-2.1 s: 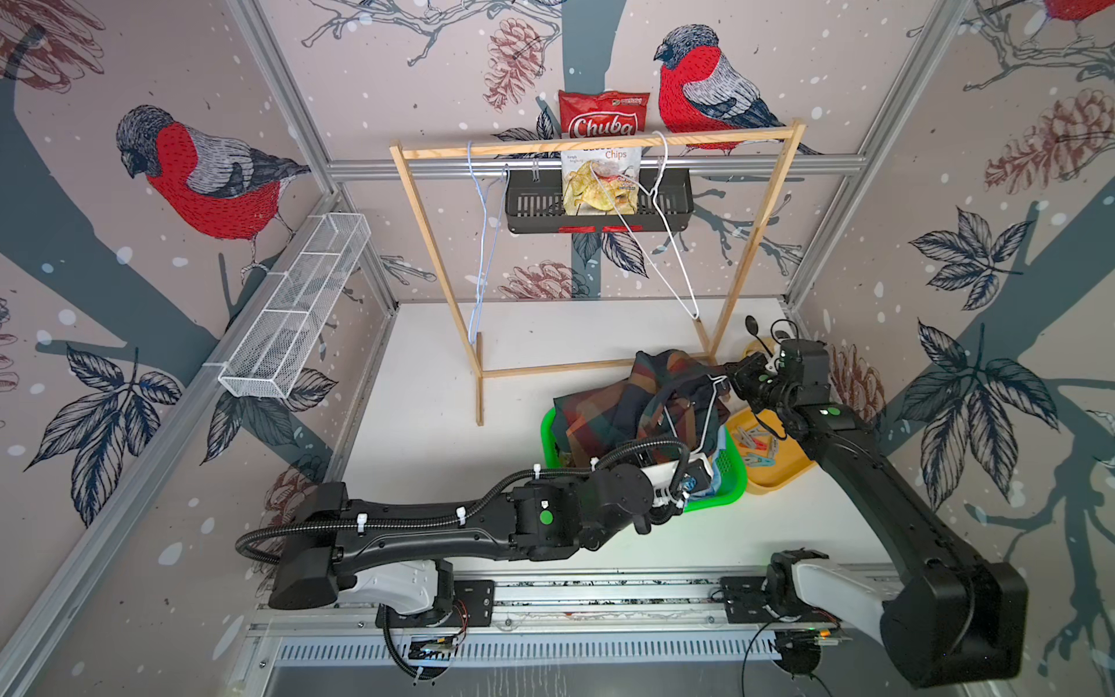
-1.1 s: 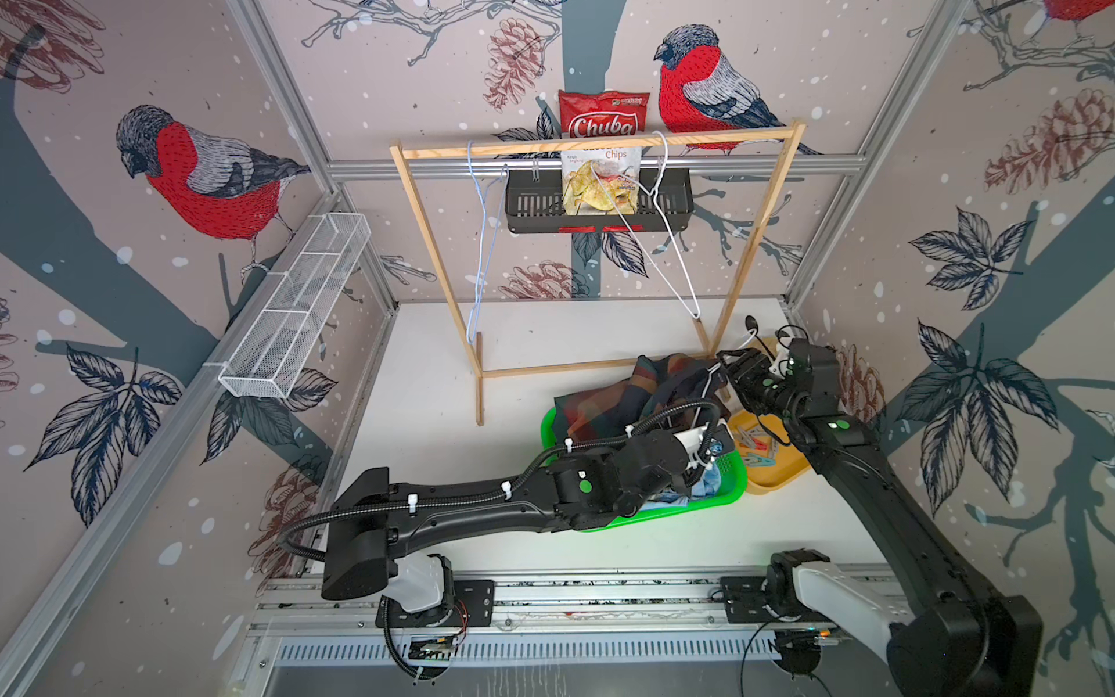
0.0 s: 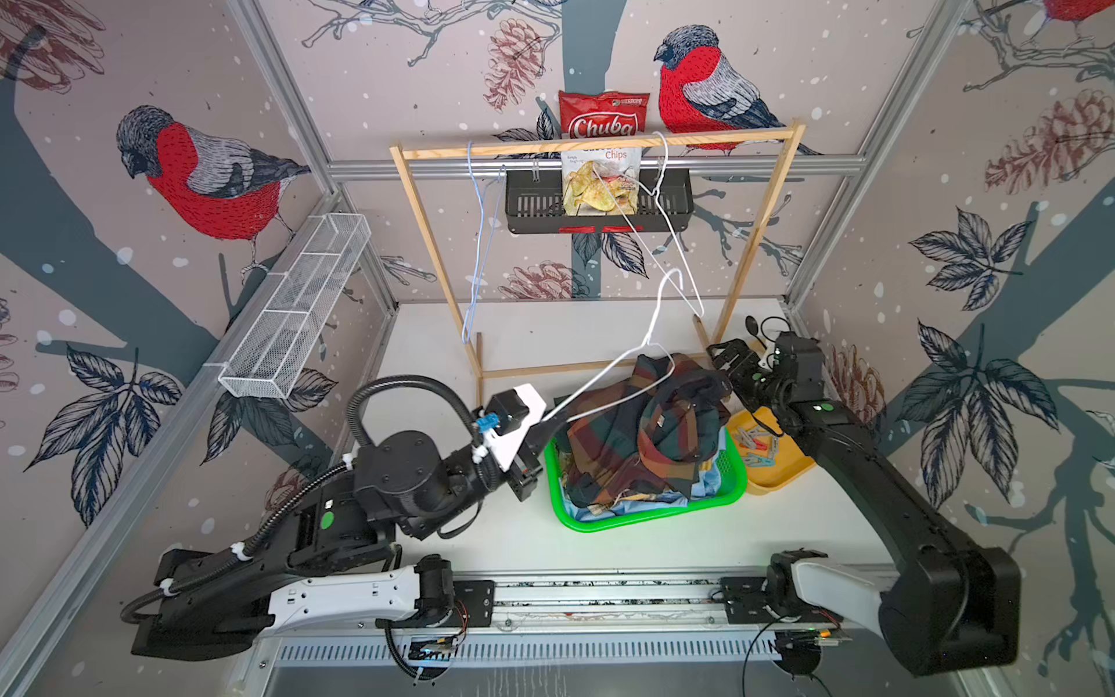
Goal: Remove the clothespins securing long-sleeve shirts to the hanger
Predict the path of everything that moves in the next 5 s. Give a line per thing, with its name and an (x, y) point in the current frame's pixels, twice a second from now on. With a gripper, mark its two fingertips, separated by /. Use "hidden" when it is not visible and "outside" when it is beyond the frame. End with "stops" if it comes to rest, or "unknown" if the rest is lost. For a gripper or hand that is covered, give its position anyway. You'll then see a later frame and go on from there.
white wire hanger: (618, 357) (547, 256) (548, 199) (560, 221) (561, 229) (561, 235) (557, 237) stops
green plastic basket: (643, 460) (643, 460) (643, 460) (643, 460) (643, 460) (643, 460) (639, 457) (638, 450) (631, 443) (619, 438) (618, 437)
robot's left gripper: (567, 408)/(568, 409) (508, 325)/(510, 326) (530, 241)/(532, 241) (543, 261)/(545, 261) (504, 261)/(568, 275) (477, 285)/(541, 305) (550, 371)/(594, 402) (588, 427)/(626, 449) (563, 439)/(602, 454) stops
robot's right gripper: (708, 348)/(731, 378) (694, 362)/(711, 381) (692, 372)/(707, 388) (695, 377)/(707, 390) (691, 374)/(693, 376) (673, 403)/(674, 404) (679, 470)/(681, 471) (666, 459)/(673, 463) (680, 419)/(707, 438) (714, 379)/(742, 408) (664, 363)/(677, 378)

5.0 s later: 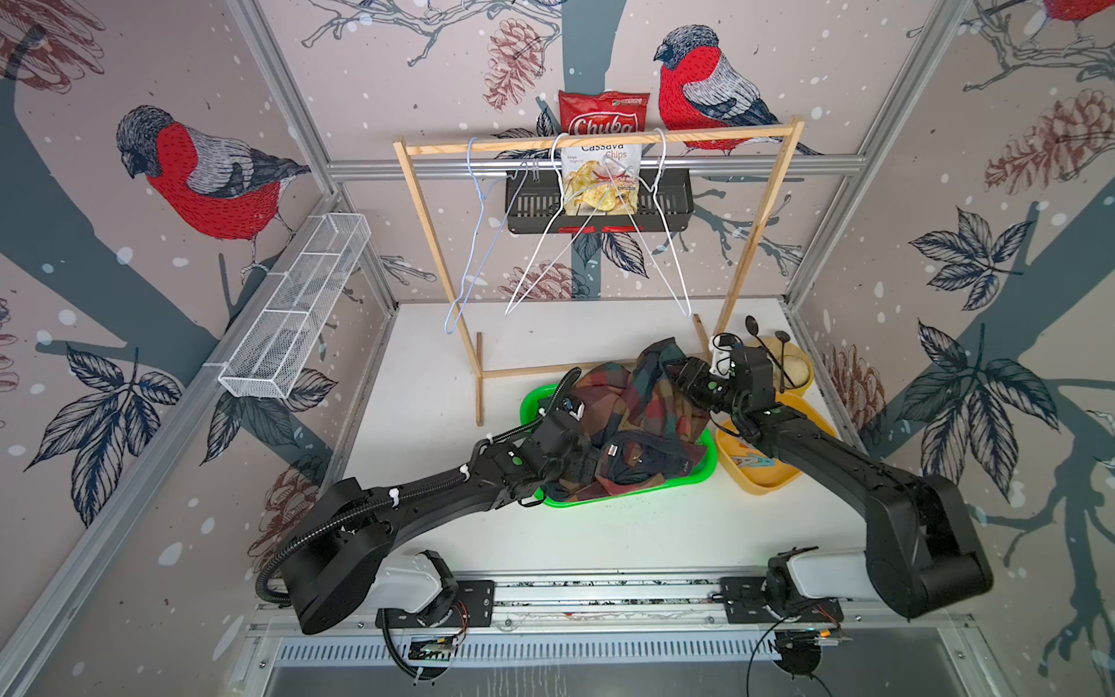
robot's left gripper: (556, 442)/(596, 456) (558, 433)/(599, 448) (556, 413)/(599, 428) (584, 382)/(626, 394) (574, 409)/(613, 416) (574, 414)/(613, 419) (574, 415)/(613, 419) (579, 409)/(619, 417) (575, 371)/(616, 387) (451, 408)/(500, 406) (418, 416)/(461, 408)
robot's right gripper: (662, 365)/(673, 377) (637, 399)/(638, 399) (635, 438)/(636, 438) (625, 434)/(630, 436) (626, 432)/(654, 437) (644, 393)/(667, 400) (626, 409)/(646, 415) (625, 395)/(656, 408) (670, 354)/(702, 370) (733, 361)/(773, 381) (755, 386)/(801, 403)

